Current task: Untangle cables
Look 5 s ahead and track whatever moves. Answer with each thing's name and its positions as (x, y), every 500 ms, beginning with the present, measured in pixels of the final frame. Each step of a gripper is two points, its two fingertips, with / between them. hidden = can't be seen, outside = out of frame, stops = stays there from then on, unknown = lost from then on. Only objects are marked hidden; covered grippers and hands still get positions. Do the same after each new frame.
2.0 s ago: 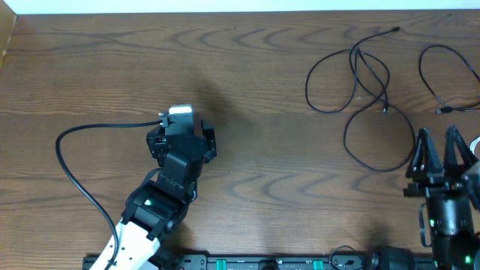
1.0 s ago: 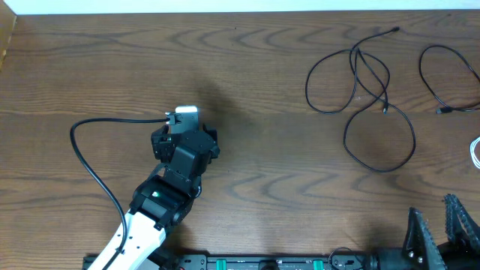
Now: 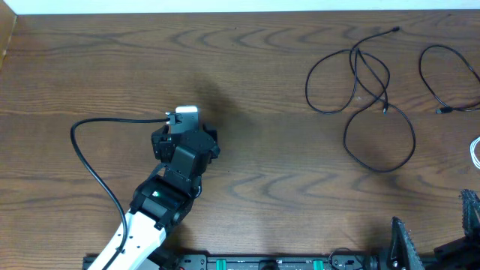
robot's right gripper: (398, 215)/(462, 190) (401, 216)/(468, 191) (402, 217)/(469, 191) (402, 214)/(468, 190) (403, 206)/(466, 187) (397, 203)/(457, 186) (395, 202)/(455, 186) stops

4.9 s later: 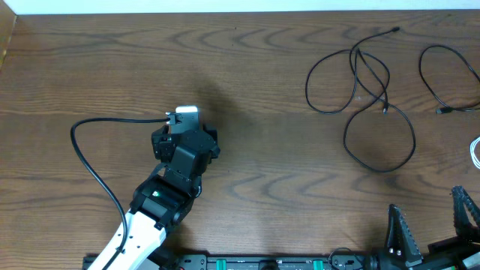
robot's right gripper: (394, 202)/(453, 186) (392, 202)/(450, 187) (391, 202)/(448, 187) (384, 191)/(438, 178) (369, 158)/(415, 152) (365, 145)/(408, 140) (363, 144)/(405, 140) (358, 150)/(398, 150) stops

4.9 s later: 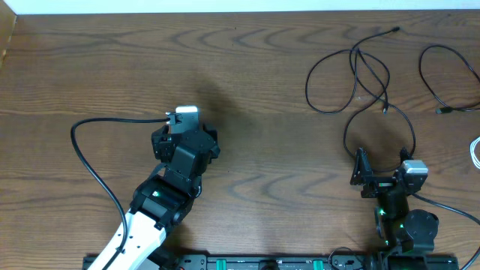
robot's left gripper: (169, 126)/(206, 125) (149, 126)/(185, 121) (119, 138)/(157, 128) (102, 178)/(142, 167) (96, 186)/(138, 176) (96, 182)/(137, 169) (116, 161)/(153, 151) (135, 155)/(169, 148) (142, 154)/(176, 150) stops

